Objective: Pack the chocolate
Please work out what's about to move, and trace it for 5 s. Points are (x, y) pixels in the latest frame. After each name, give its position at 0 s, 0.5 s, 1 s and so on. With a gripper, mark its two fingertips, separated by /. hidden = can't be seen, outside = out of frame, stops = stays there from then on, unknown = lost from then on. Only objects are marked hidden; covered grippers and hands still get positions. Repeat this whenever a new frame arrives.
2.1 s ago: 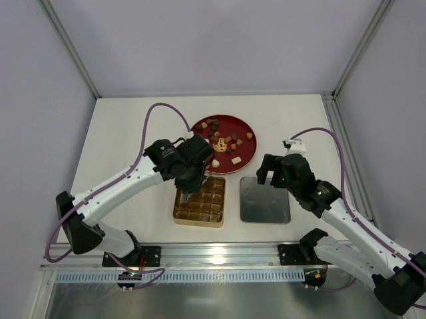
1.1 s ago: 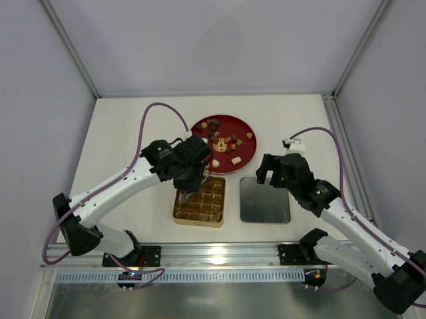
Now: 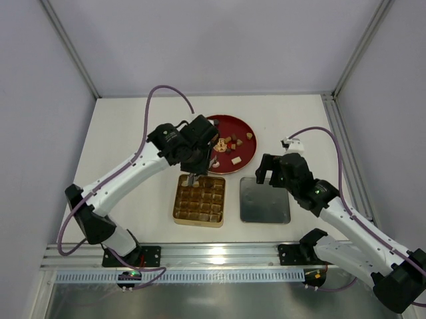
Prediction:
metal tongs: (202, 168) (220, 148) (223, 147) (224, 149) (224, 149) (223, 148) (223, 147) (221, 146) (221, 146) (228, 157) (228, 159)
dark brown round chocolate: (228, 152) hidden hidden hidden hidden hidden hidden (225, 163) (225, 163) (225, 163) hidden
robot's left gripper: (197, 171)/(205, 173) (214, 155)/(222, 157) (215, 158)/(223, 160) (216, 159)/(224, 161) (217, 159)/(225, 161) (217, 159)/(224, 161) (217, 159)/(222, 160) (215, 157)/(220, 158) (215, 156)/(223, 158) (219, 161)/(227, 164) (219, 163)/(227, 167)

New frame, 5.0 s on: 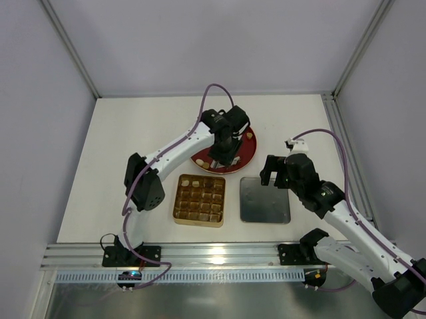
metal tongs: (228, 159) (228, 160) (228, 156) (227, 153) (214, 161) (206, 176) (207, 184) (206, 189) (206, 189) (208, 183) (200, 160)
white rectangular chocolate: (236, 160) (236, 160) (237, 155) (235, 151) (225, 157) (218, 170) (221, 177) (218, 183) stops
robot's left gripper: (219, 163)/(227, 168) (221, 165)/(228, 168) (223, 161)/(228, 164) (223, 157)/(228, 159) (208, 163)/(213, 165) (200, 182)/(206, 184) (203, 188)/(208, 190) (201, 192)/(206, 195) (200, 192)/(208, 195) (202, 185)/(210, 188) (197, 162)/(207, 164)

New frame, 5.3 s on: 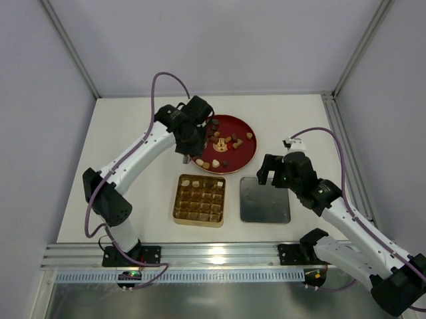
metal tongs: (196, 146) (196, 139) (195, 139) (195, 139) (195, 141) (195, 142) (195, 142) (194, 142) (193, 140) (192, 137) (190, 134)
robot's left gripper: (189, 155)/(199, 156) (186, 147)/(195, 149) (186, 146)/(195, 149) (186, 147)/(194, 150) (188, 148)/(195, 150) (188, 150)/(195, 152) (187, 151)/(195, 152) (187, 151)/(194, 153) (187, 151)/(193, 153) (189, 144)/(194, 145) (187, 144)/(192, 145)

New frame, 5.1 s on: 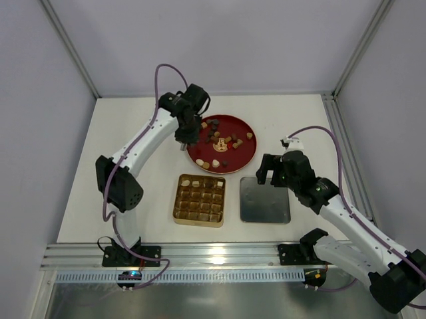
metal tongs: (190, 134) (179, 155) (170, 178) (166, 195) (166, 199) (169, 190) (178, 174) (199, 153) (207, 155) (207, 160) (206, 161)
tan square chocolate: hidden hidden (184, 168) (182, 186) (182, 192) stops
robot's left gripper: (187, 144)/(192, 145) (178, 155)/(183, 156) (165, 183)/(170, 184) (161, 204)/(166, 205) (160, 205)/(166, 205) (160, 203)/(168, 204) (170, 179)/(179, 180) (195, 154)/(205, 156) (201, 159)/(210, 161) (199, 163)/(208, 166) (199, 165)/(207, 167)

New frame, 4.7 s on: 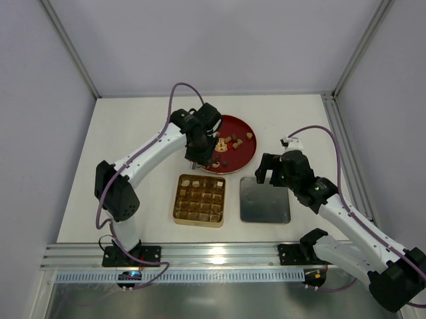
metal tongs: (206, 160) (206, 161) (206, 163) (208, 157) (208, 152) (207, 151) (206, 151) (206, 148) (197, 153) (189, 170) (184, 184)
white heart-shaped chocolate: (216, 163) (216, 163) (215, 162) (216, 159) (216, 157) (214, 156) (214, 155) (214, 152) (208, 153) (203, 165) (201, 178)
robot's left gripper: (198, 164)/(207, 167) (199, 165)/(207, 168) (200, 167)/(207, 169) (204, 159)/(209, 161) (203, 157)/(209, 159) (202, 155)/(208, 157) (201, 156)/(207, 158) (202, 153)/(208, 155) (194, 156)/(200, 157) (181, 173)/(188, 175) (177, 188)/(184, 190)

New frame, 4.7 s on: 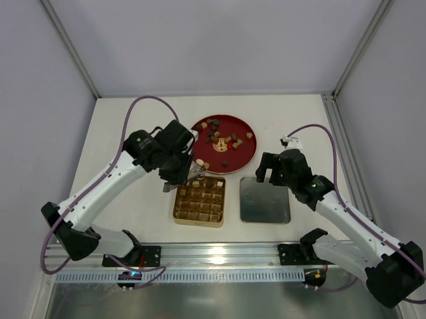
metal tongs: (184, 179) (183, 189) (180, 196) (179, 197) (180, 196) (180, 195) (171, 162) (154, 137) (147, 137) (149, 143) (149, 144)
white heart-shaped chocolate: (201, 172) (200, 183) (197, 190) (195, 191) stops
robot's left gripper: (179, 182)/(185, 184) (178, 191)/(184, 193) (175, 197)/(182, 199) (172, 201)/(179, 203) (173, 199)/(181, 202) (173, 199)/(181, 201) (170, 172)/(180, 173) (148, 140)/(156, 138) (140, 148)/(151, 145) (139, 154)/(156, 150) (138, 153)/(156, 149)

